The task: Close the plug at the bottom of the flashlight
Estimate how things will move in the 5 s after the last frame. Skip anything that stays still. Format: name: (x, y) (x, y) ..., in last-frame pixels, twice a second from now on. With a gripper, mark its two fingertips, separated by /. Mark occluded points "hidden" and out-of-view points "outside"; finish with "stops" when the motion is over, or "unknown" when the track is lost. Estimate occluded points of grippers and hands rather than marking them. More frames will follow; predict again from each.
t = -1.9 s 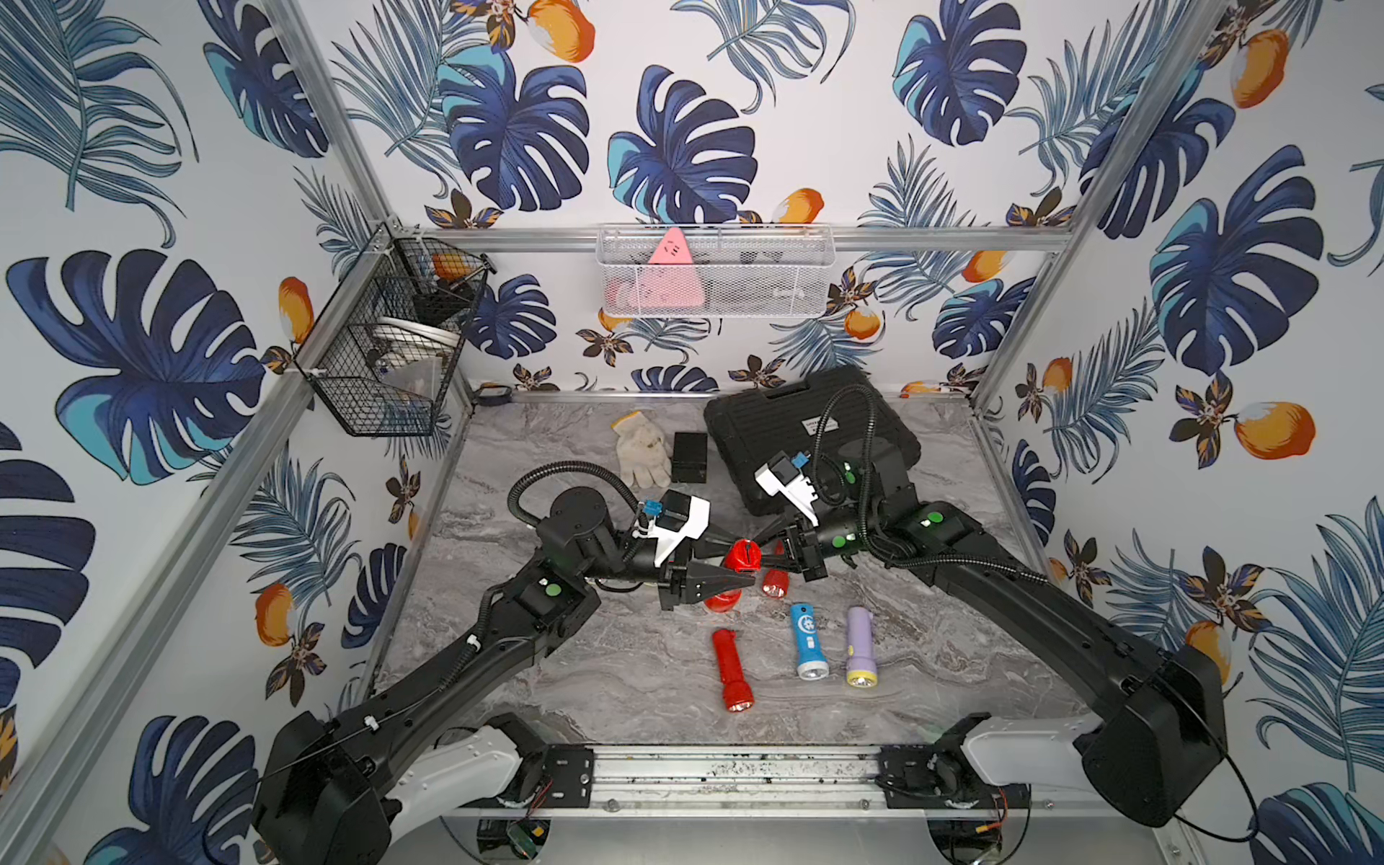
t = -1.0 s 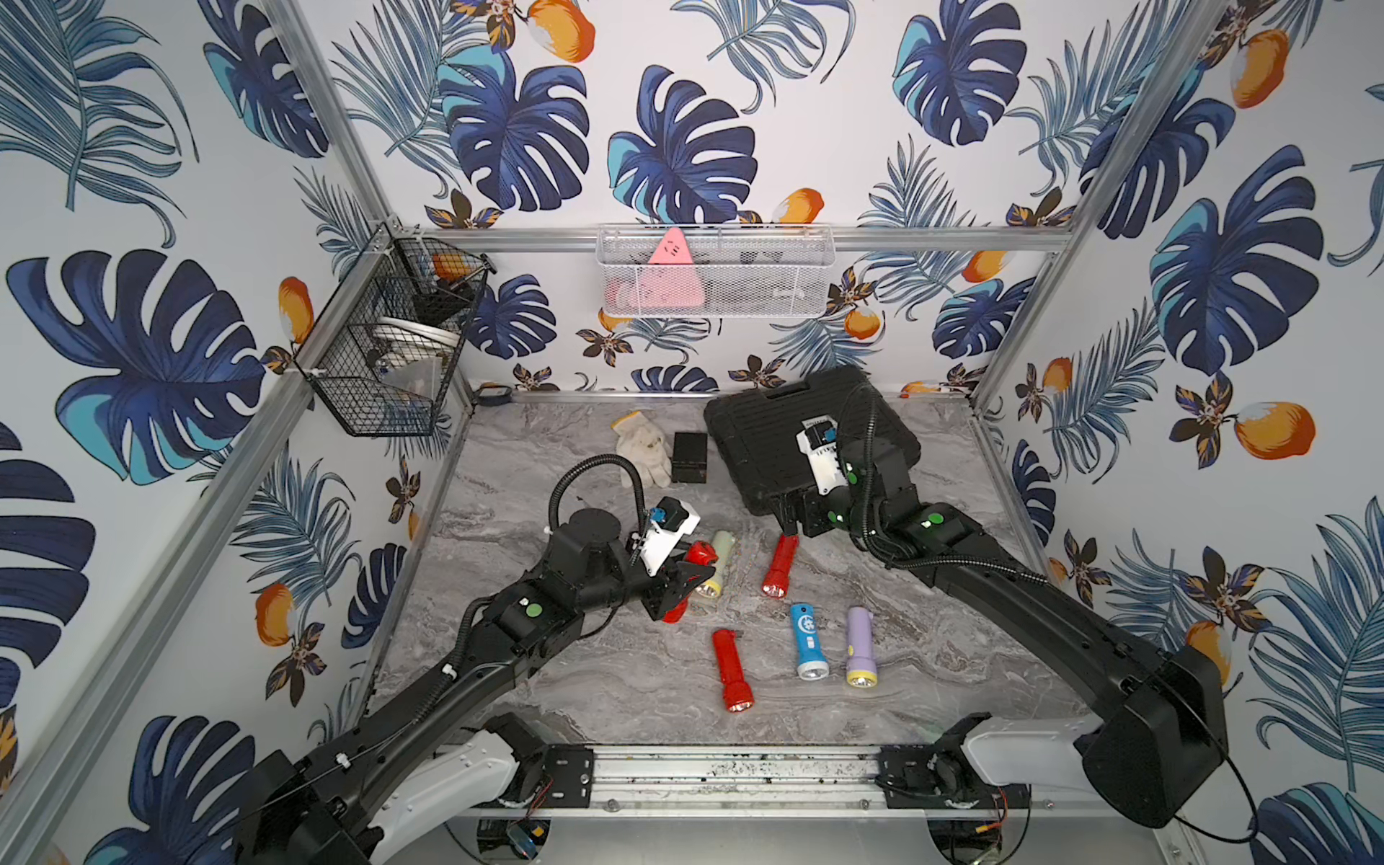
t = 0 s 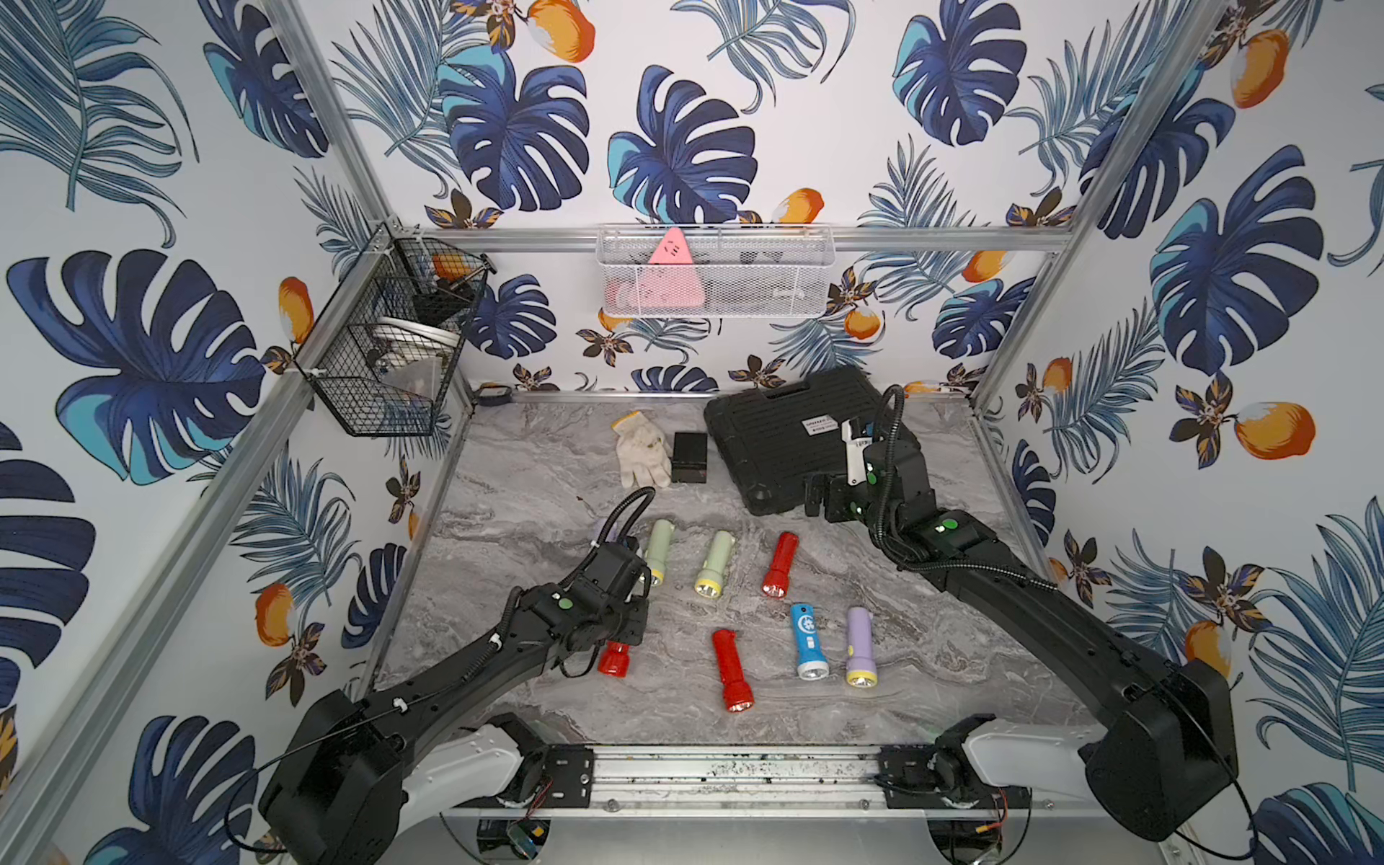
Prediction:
red flashlight: (731, 668) (731, 668) (731, 668) (731, 668) (731, 668) (730, 669) (729, 673) (718, 672) (715, 670) (712, 668) (724, 605)
robot's left gripper: (622, 611)/(641, 615) (622, 628)/(641, 631) (623, 635)/(643, 638) (616, 621)/(652, 626) (651, 611)/(689, 614) (688, 639)/(734, 646) (699, 653)/(741, 663) (703, 655)/(727, 662) (702, 657)/(722, 665) (711, 649)/(729, 657) (730, 581)/(748, 591)
robot's right gripper: (803, 478)/(857, 474) (805, 477)/(860, 473) (807, 476)/(862, 473) (808, 477)/(863, 473) (811, 479)/(866, 476) (816, 477)/(872, 474) (816, 477)/(873, 474) (814, 479)/(870, 475) (814, 479)/(869, 475) (814, 478)/(871, 474) (824, 450)/(877, 452)

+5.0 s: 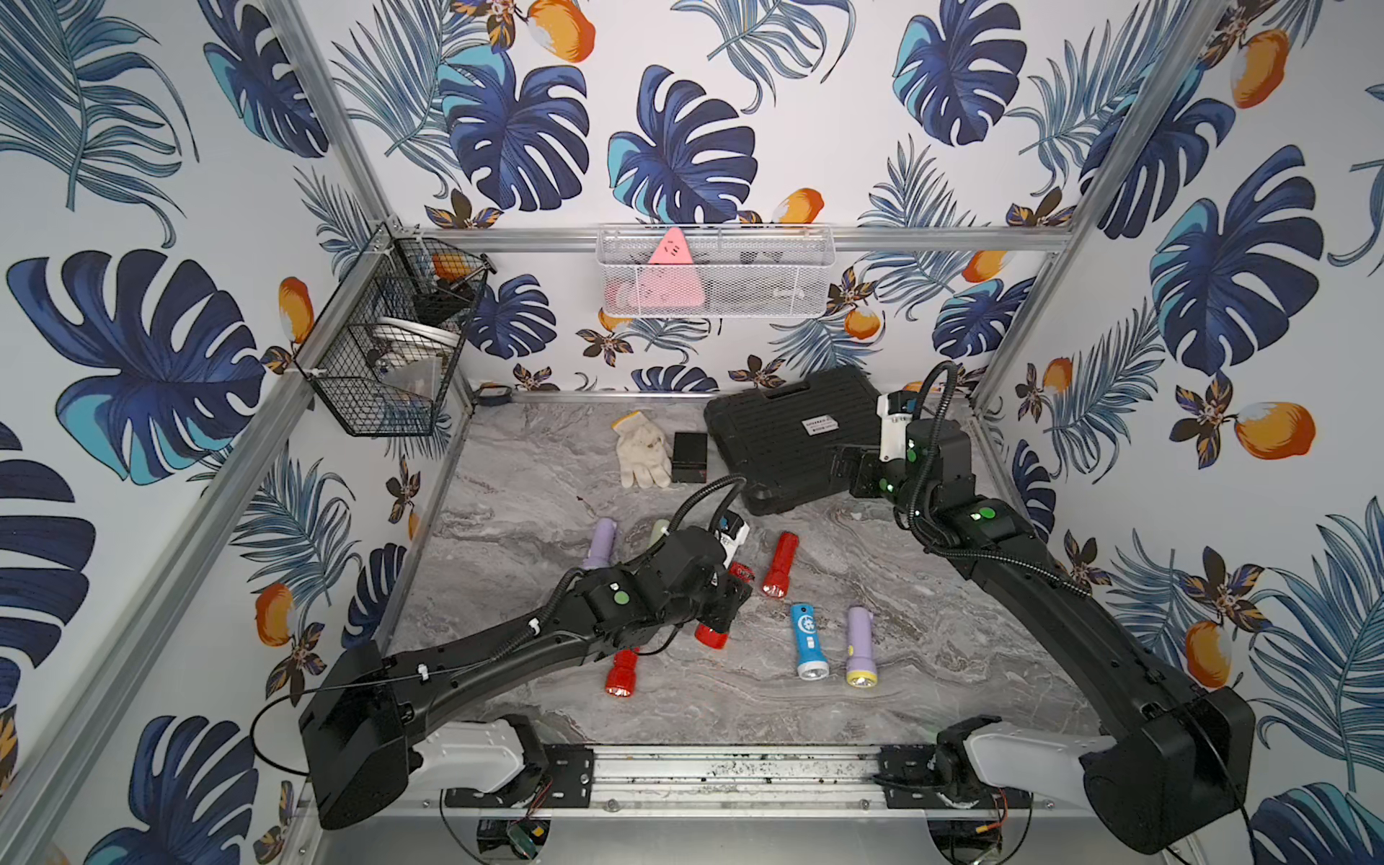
red flashlight: (724, 605) (727, 562) (740, 564) (735, 575) stops
robot's left gripper: (730, 581)/(748, 591) (731, 538)/(748, 552) (744, 539)/(758, 555) (738, 546)/(752, 564) stops
robot's right gripper: (824, 450)/(877, 452) (787, 457)/(822, 450) (755, 514)/(772, 491) (734, 542)/(746, 520) (727, 544)/(737, 525) (733, 554)/(743, 534) (730, 554)/(738, 540) (729, 552)/(735, 542) (727, 542)/(728, 540) (725, 540)/(725, 539) (739, 507)/(740, 507)

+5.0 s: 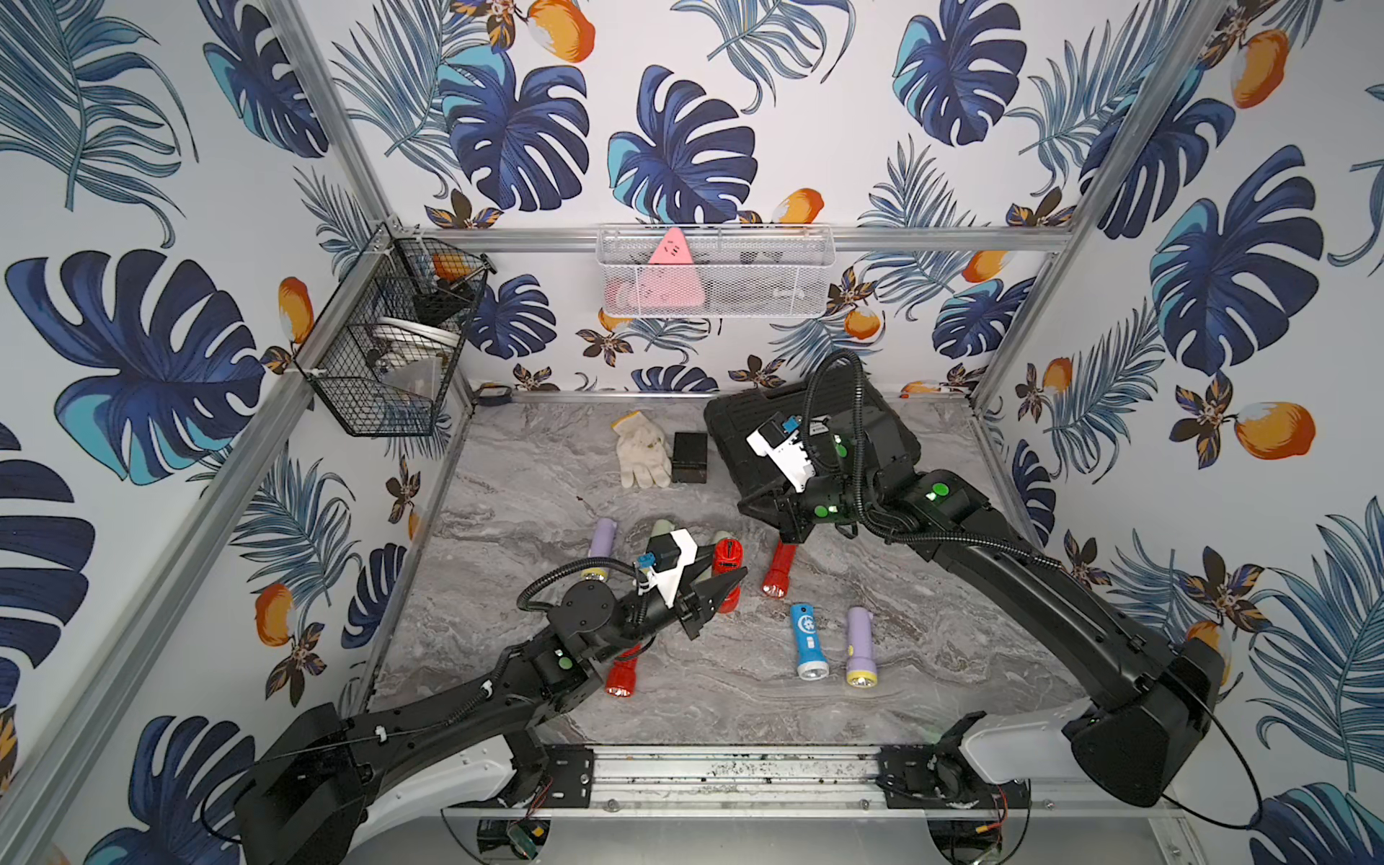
red flashlight: (727, 575) (716, 560) (694, 551) (681, 605) (675, 665) stops
robot's left gripper: (730, 549)/(744, 568) (719, 532)/(736, 548) (697, 520)/(717, 532) (679, 555)/(699, 563) (673, 643)/(693, 646) (671, 652)/(691, 656) (671, 647)/(691, 650) (669, 629)/(713, 635) (700, 599)/(744, 606) (761, 614)/(805, 629) (787, 626)/(829, 641)
robot's right gripper: (739, 507)/(740, 507) (769, 493)/(793, 483) (775, 489)/(828, 474) (819, 476)/(870, 480) (820, 472)/(870, 476) (826, 469)/(876, 473) (827, 468)/(877, 472) (826, 472)/(876, 476) (847, 472)/(898, 483) (888, 491)/(936, 515) (887, 493)/(934, 517)

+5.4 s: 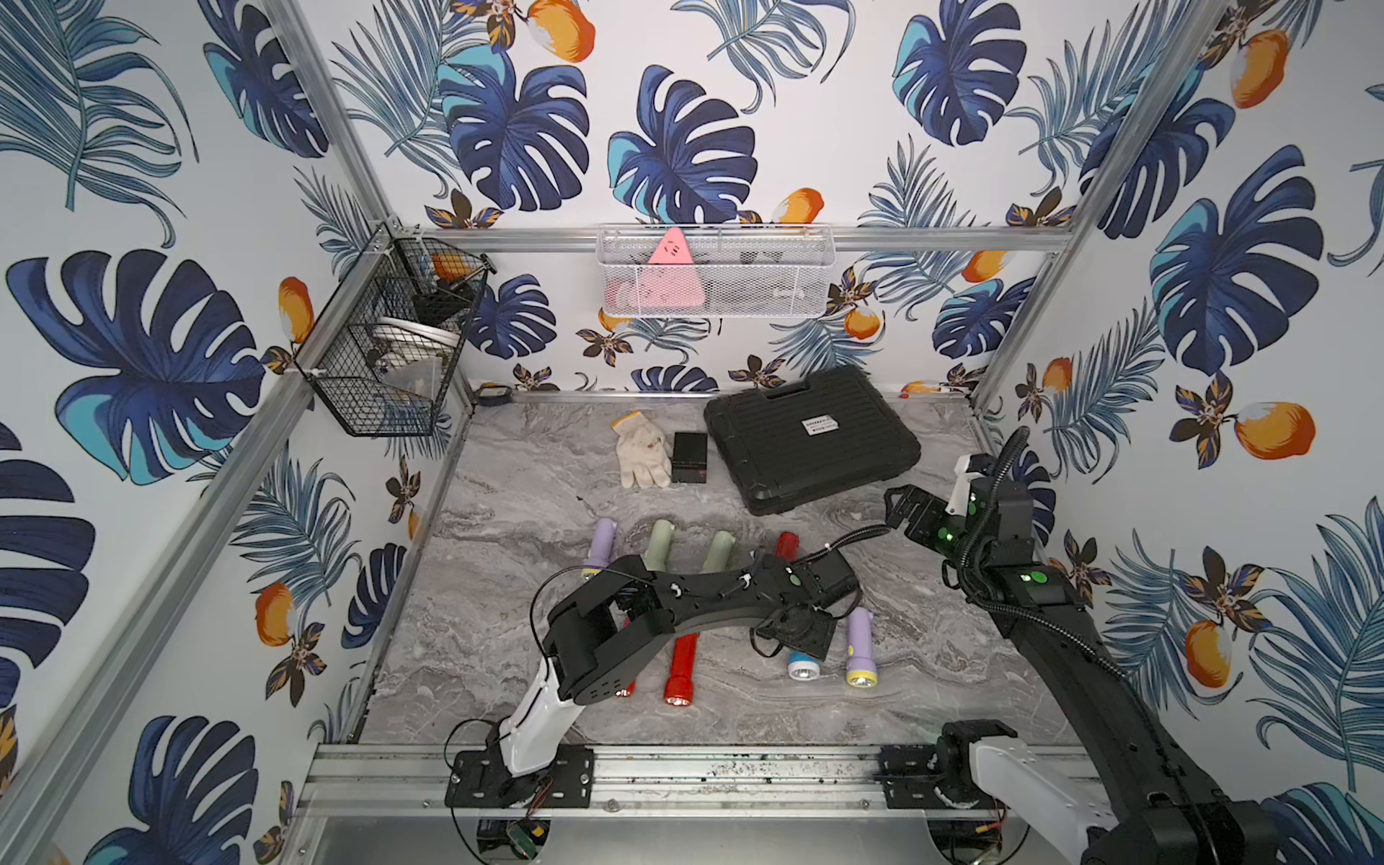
blue flashlight: (807, 642) (807, 638) (805, 631) (783, 584) (755, 554) (740, 560) (740, 569) (738, 577) (737, 580) (737, 586) (733, 591)
robot's left gripper: (783, 633)/(820, 647) (798, 636)/(815, 643) (798, 625)/(816, 633) (800, 564)/(817, 574) (756, 541)/(771, 554) (742, 547)/(751, 564) (748, 555)/(749, 576) (746, 565)/(747, 586) (746, 567)/(747, 588) (749, 573)/(748, 593) (743, 580)/(743, 599)
robot's right gripper: (888, 493)/(935, 516) (888, 493)/(935, 516) (886, 473)/(931, 496) (873, 445)/(915, 465) (848, 442)/(877, 449) (790, 500)/(801, 480) (761, 532)/(762, 505) (746, 546)/(747, 523) (747, 557)/(746, 539) (743, 558)/(742, 544) (738, 557)/(737, 550)

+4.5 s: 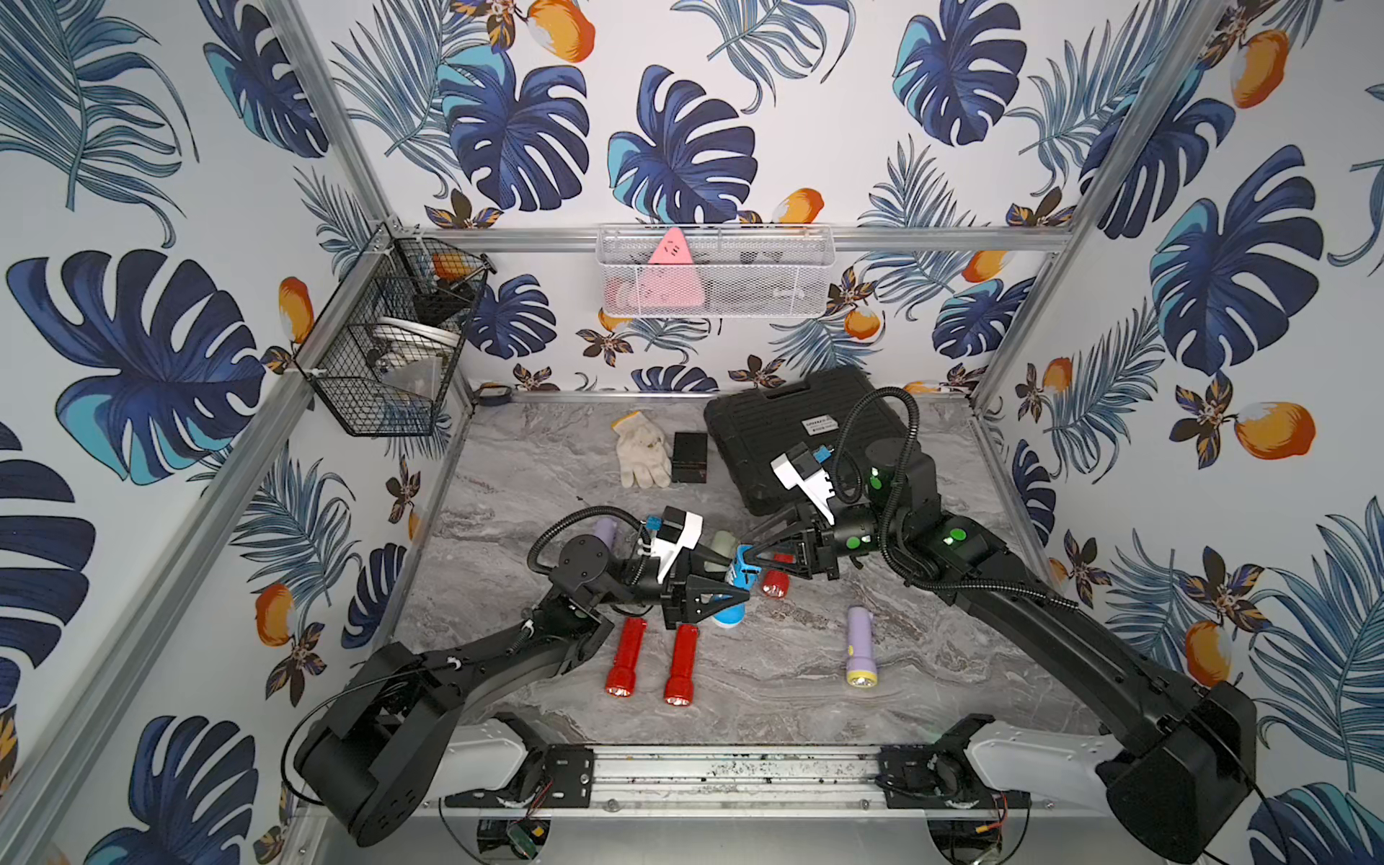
blue flashlight: (737, 586) (733, 591) (727, 590) (723, 587) (722, 581) (720, 572) (717, 571) (725, 601) (736, 634) (741, 647) (743, 656)
robot's left gripper: (749, 573)/(748, 593) (743, 580)/(743, 599) (737, 575)/(737, 594) (736, 571)/(737, 590) (734, 566)/(736, 585) (732, 559)/(732, 581) (727, 560)/(729, 583) (732, 583)/(742, 600) (732, 632)/(750, 642) (735, 636)/(755, 644) (738, 651)/(757, 656)
robot's right gripper: (743, 558)/(742, 544) (738, 557)/(737, 550) (731, 550)/(731, 546) (726, 541)/(726, 539) (725, 532)/(726, 520) (741, 491)/(756, 473) (753, 480)/(780, 464) (809, 486)/(856, 488) (827, 481)/(878, 490) (834, 481)/(886, 490) (840, 474)/(892, 484)

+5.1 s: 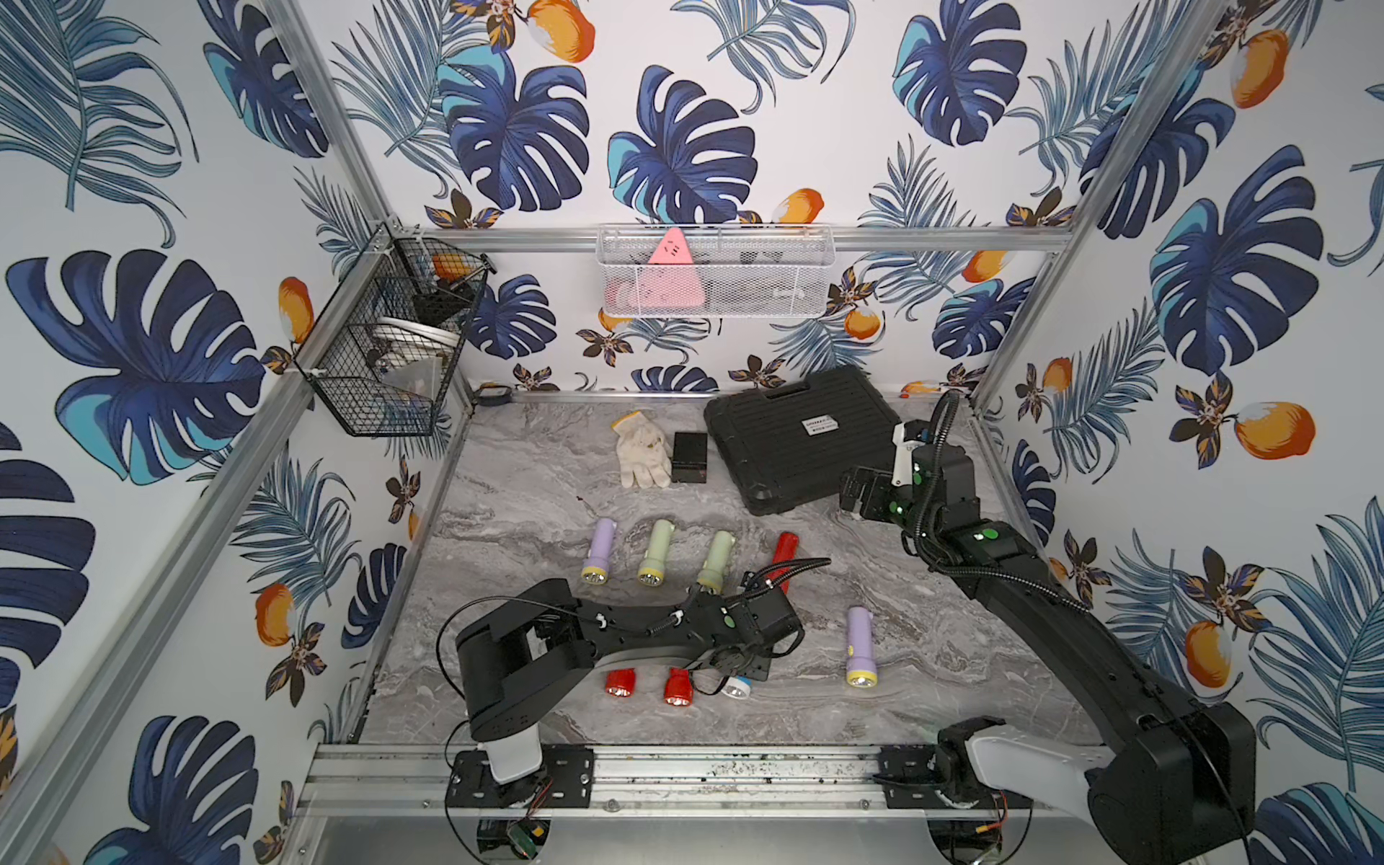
purple flashlight with yellow rim: (861, 647) (861, 647) (861, 647) (861, 647) (861, 647) (863, 647) (863, 645) (859, 643) (853, 637) (816, 598) (770, 556)
robot's left gripper: (736, 652)/(756, 657) (733, 651)/(758, 657) (735, 625)/(771, 633) (733, 575)/(768, 585) (816, 621)/(852, 640) (839, 632)/(879, 659) (845, 628)/(876, 652) (848, 637)/(865, 651) (844, 628)/(861, 644) (824, 578)/(843, 592) (759, 539)/(776, 553)
robot's right gripper: (840, 474)/(892, 484) (841, 475)/(892, 484) (838, 474)/(889, 485) (841, 513)/(893, 528) (893, 512)/(941, 541) (916, 503)/(956, 539) (913, 497)/(953, 532) (912, 498)/(951, 533) (914, 485)/(952, 521) (897, 468)/(929, 501) (841, 450)/(876, 467)

